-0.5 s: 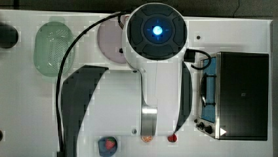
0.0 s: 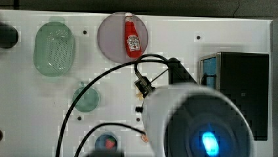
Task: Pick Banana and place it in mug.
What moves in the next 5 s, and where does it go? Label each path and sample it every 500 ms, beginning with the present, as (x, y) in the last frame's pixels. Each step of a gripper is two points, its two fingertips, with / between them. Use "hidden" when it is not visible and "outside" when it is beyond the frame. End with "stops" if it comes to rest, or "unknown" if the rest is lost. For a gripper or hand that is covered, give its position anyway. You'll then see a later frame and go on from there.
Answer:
yellow peeled banana: (146, 92) hidden hidden hidden hidden hidden hidden (148, 89) (153, 88) hidden (81, 111)
robot gripper: (146, 96)/(179, 96) (143, 95)/(170, 95) (140, 93)/(162, 94) (139, 92)/(157, 93) (138, 93)/(155, 93) (143, 92)/(151, 92) (145, 91)/(152, 91) (147, 89)/(155, 89) (146, 92)/(157, 92) (105, 102)/(117, 103) (69, 107)/(80, 109)

